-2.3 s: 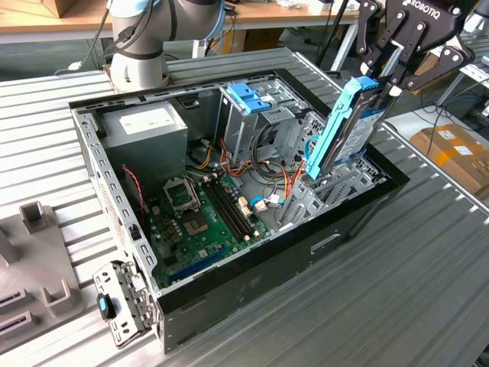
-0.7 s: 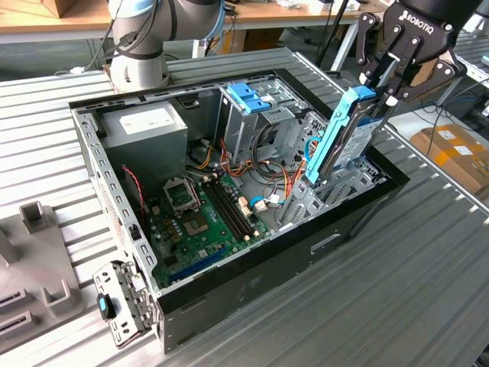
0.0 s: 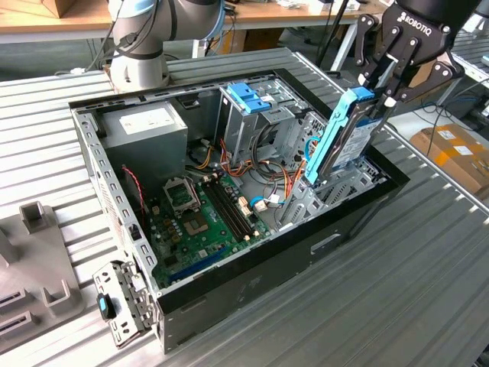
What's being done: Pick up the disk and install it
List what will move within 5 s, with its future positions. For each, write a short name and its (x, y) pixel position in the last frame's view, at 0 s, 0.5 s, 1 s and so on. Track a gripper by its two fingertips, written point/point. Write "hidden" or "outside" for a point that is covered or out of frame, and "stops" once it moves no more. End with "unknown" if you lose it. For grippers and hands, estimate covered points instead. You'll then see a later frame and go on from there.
hard disk in blue caddy: (350, 133) (349, 134) (348, 135) (348, 135) (346, 138) (344, 142) (342, 148) (338, 154) (336, 158) (333, 163) (331, 167)
gripper: (362, 102)/(375, 114) (361, 103)/(374, 114) (360, 104)/(373, 115) (360, 104)/(373, 116) (359, 105)/(372, 117) (355, 112)/(368, 124) (351, 120)/(362, 132) (348, 124)/(360, 135) (344, 131)/(356, 142) (340, 138)/(351, 149) (338, 142)/(349, 153)

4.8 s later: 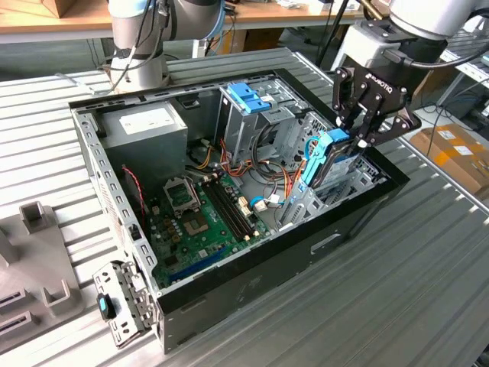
hard disk in blue caddy: (332, 166) (329, 170) (327, 174) (325, 179) (320, 188) (316, 196) stops
gripper: (338, 141)/(349, 152) (338, 142)/(349, 153) (334, 149)/(344, 160) (330, 156)/(340, 167) stops

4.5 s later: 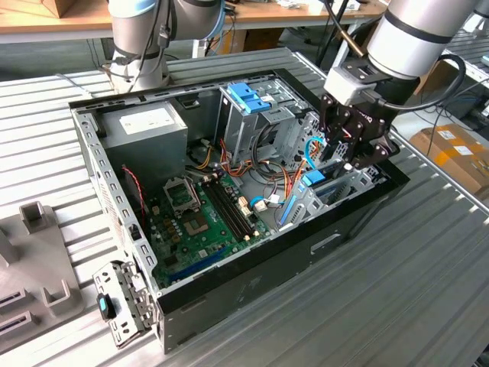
gripper: (326, 158)/(339, 172) (327, 157)/(340, 171) (327, 156)/(340, 170) (328, 156)/(341, 170) (328, 155)/(341, 169) (328, 154)/(341, 168) (329, 153)/(342, 167) (330, 152)/(343, 166) (330, 152)/(343, 166) (332, 148)/(346, 162) (333, 147)/(346, 161)

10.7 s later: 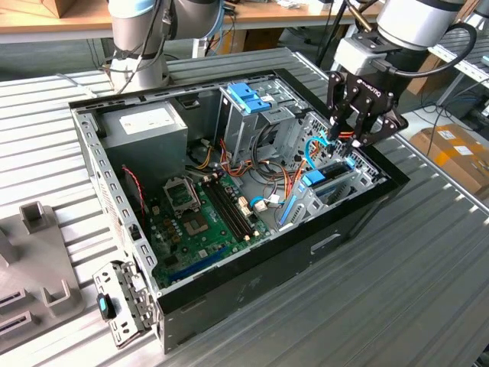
gripper: (333, 138)/(346, 151) (331, 140)/(344, 153) (330, 141)/(343, 154) (329, 141)/(342, 154) (329, 141)/(342, 154) (329, 142)/(342, 155) (328, 142)/(341, 155) (329, 142)/(341, 154) (333, 147)/(336, 150) stops

